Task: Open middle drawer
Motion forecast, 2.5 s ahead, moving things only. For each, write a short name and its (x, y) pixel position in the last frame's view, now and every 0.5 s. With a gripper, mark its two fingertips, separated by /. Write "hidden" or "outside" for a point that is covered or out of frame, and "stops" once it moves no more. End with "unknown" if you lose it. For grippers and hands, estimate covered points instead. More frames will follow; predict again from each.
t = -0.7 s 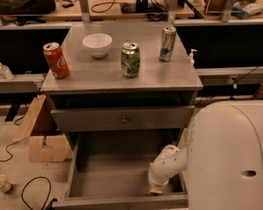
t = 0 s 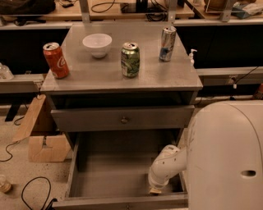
white robot gripper with yellow fingers: (150, 174)/(152, 190) (151, 175)/(151, 182) (157, 167)/(157, 172) (167, 153)/(167, 158) (176, 135)/(176, 139) (193, 136)/(193, 141)

